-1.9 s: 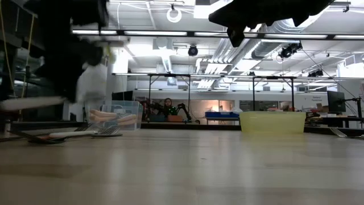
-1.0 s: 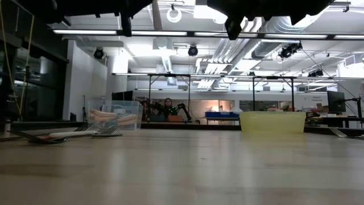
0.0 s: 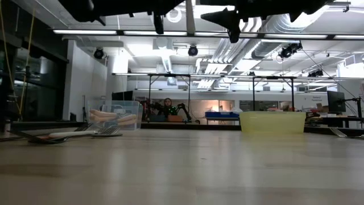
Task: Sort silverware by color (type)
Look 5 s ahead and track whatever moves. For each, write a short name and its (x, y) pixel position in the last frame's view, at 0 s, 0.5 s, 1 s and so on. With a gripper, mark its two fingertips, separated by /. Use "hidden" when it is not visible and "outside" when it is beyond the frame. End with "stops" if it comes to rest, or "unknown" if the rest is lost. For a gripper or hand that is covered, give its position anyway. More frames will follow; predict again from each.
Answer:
white plastic knife: (189, 11) (194, 9) (194, 9) (195, 9) (203, 9) (221, 9) (235, 11) (243, 20) (249, 42) (256, 67) (264, 96)
robot's left gripper: outside outside outside outside outside (175, 1)/outside outside outside outside (154, 2)/(154, 2) (154, 4)/(154, 4)
robot's right gripper: (200, 5)/(201, 16) outside/(192, 15) (185, 7)/(186, 17) (187, 8)/(187, 10) (189, 6)/(188, 8) (212, 7)/(212, 8) (233, 9)/(233, 10) (233, 9)/(233, 10) (234, 23)/(235, 24) (265, 86)/(266, 86) (277, 114)/(277, 114)

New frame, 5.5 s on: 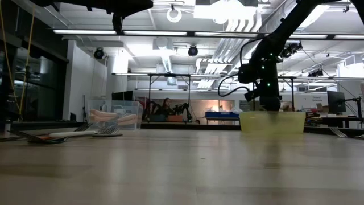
robot's right gripper: (274, 122)/(274, 122) (278, 123)/(279, 122) (265, 92)/(268, 94) (234, 16)/(234, 29) (217, 1)/(216, 17) outside/(214, 10) outside/(214, 11) outside/(214, 11) (216, 5)/(216, 5) stops

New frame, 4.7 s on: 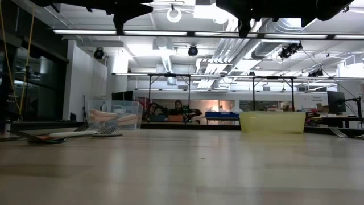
metal fork with broad handle: (48, 133) (48, 133) (48, 133) (48, 133) (48, 133) (48, 133) (49, 132) (54, 130) (58, 127) (59, 125) (63, 121)
white-handled fork: (83, 133) (83, 133) (83, 133) (83, 133) (83, 133) (83, 133) (83, 133) (85, 133) (88, 133) stops
robot's left gripper: (153, 9)/(154, 1) (152, 13)/outside (88, 75)/(97, 67) (71, 121)/(84, 115) (83, 127)/(93, 121) (83, 129)/(92, 124) (88, 127)/(92, 125) (88, 134)/(91, 132) (90, 133)/(91, 132) (97, 125)/(97, 125) (110, 110)/(110, 110)
robot's right gripper: (216, 5)/(216, 5) (216, 5)/(216, 5) (216, 10)/(216, 10) stops

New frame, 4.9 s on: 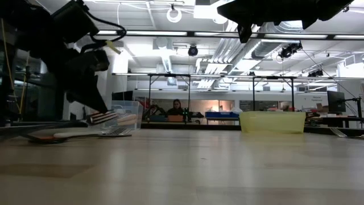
metal fork with broad handle: (59, 125) (77, 107) (104, 79) (131, 51) (155, 27) (166, 21) (178, 23) (179, 24) (176, 24) (196, 27) (222, 28)
robot's left gripper: (107, 113)/(107, 113) (116, 82)/(116, 82) (123, 61)/(123, 61) (142, 29)/(142, 29) (157, 10)/(157, 10) outside outside outside (177, 2)/(177, 0) (152, 1)/outside (136, 0)/outside
robot's right gripper: (217, 12)/(217, 12) (217, 12)/(217, 12) (217, 14)/(217, 14) (211, 12)/(211, 12) (184, 13)/(184, 14) (176, 6)/(176, 27) (175, 3)/(175, 26) (176, 13)/(176, 16) (176, 14)/(176, 14) (192, 17)/(192, 17) (230, 23)/(230, 23)

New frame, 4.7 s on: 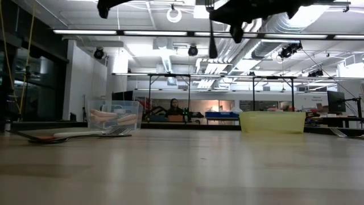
metal fork with broad handle: (211, 28) (232, 28) (253, 25) (320, 19) (356, 43) (362, 69) hidden hidden hidden hidden hidden
robot's left gripper: outside outside outside (134, 8)/(134, 8) (134, 9)/(134, 9) (134, 8)/(134, 8) (134, 8)/(134, 8) (134, 8)/(134, 8) (134, 8)/(134, 8) outside outside
robot's right gripper: (209, 17)/(209, 17) (237, 19)/(237, 19) (237, 18)/(237, 18) (321, 8)/(321, 8) outside outside outside outside outside (213, 5)/(216, 23) outside

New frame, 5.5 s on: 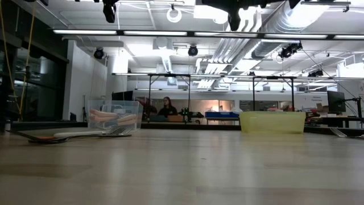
slim metal fork: (68, 137) (68, 137) (68, 137) (68, 137) (68, 137) (69, 137) (69, 137) (83, 131) (118, 77) (145, 43) (160, 27)
robot's left gripper: outside outside (141, 5)/outside (129, 28)/(131, 13) (104, 110)/(116, 108) (99, 139)/(111, 141) (101, 139)/(106, 140) (107, 138)/(107, 138) (141, 69)/(141, 69) (164, 23)/(164, 23) (165, 10)/(165, 10)
robot's right gripper: (202, 1)/(202, 2) (202, 0)/(202, 1) (202, 1)/(202, 1) (202, 1)/(202, 1) (203, 6)/(203, 6) (204, 9)/(204, 9) (204, 10)/(204, 10) (205, 10)/(205, 10) (221, 8)/(221, 8) (222, 20)/(222, 20) (209, 15)/(209, 15)

